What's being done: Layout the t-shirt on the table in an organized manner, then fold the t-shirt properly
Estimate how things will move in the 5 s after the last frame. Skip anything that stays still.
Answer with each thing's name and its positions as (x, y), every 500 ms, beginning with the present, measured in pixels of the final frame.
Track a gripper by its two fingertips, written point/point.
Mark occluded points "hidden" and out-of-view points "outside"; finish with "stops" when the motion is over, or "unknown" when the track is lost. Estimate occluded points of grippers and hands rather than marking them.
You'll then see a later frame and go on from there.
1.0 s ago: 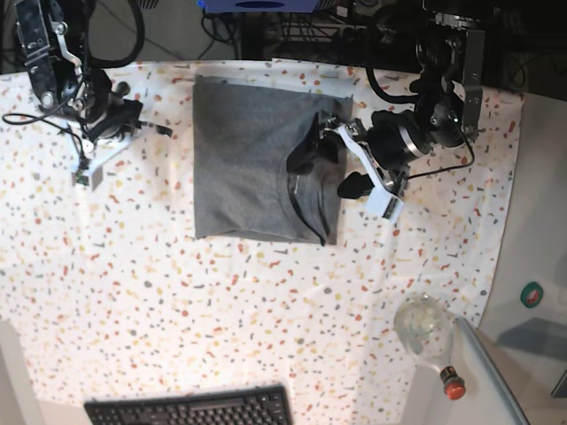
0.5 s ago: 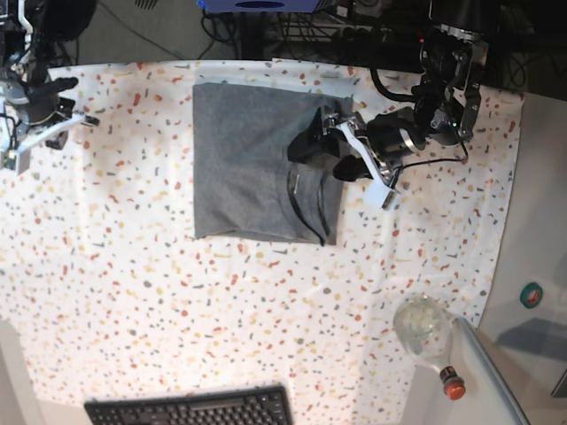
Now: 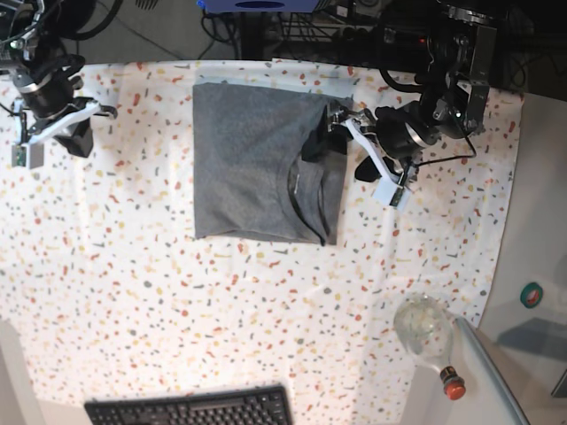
grey t-shirt: (269, 163) (269, 163) (269, 163) (269, 163) (267, 162) (265, 162) (263, 161) (270, 163) (260, 163) (232, 170) (227, 173)
robot's left gripper: (361, 179)/(313, 164) (365, 176)/(318, 169) (340, 177)/(296, 172) (351, 196)/(351, 196) (362, 196)/(323, 192) (336, 182)/(297, 183) (328, 181)/(293, 178) (317, 177)/(312, 176) (277, 215)/(275, 209) (223, 222)/(222, 216) (218, 225)/(217, 218)
robot's right gripper: (80, 160)/(80, 160) (87, 146)/(86, 146) (86, 148)/(86, 148) (83, 149)/(82, 149) (83, 154)/(83, 154) (84, 154)/(83, 154) (83, 154)/(83, 154) (83, 154)/(83, 154) (84, 163)/(83, 163) (84, 163)/(83, 163) (84, 168)/(84, 167)

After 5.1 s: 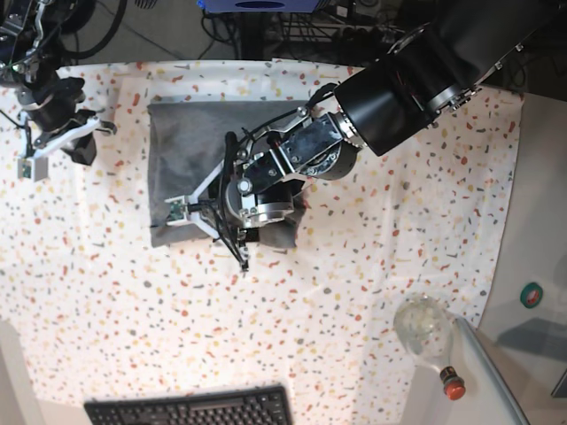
robot's left gripper: (218, 234)/(214, 210) (216, 280)/(200, 238) (270, 171)/(270, 171) (278, 138)/(278, 138) (301, 177)/(301, 177) (338, 64)/(337, 64) (321, 2)/(321, 2) outside outside outside outside
robot's right gripper: (84, 168)/(84, 168) (89, 166)/(88, 166) (165, 174)/(165, 174) (177, 148)/(177, 148) (162, 163)/(162, 163) (64, 64)/(63, 64) outside outside outside outside (176, 11)/(176, 11)

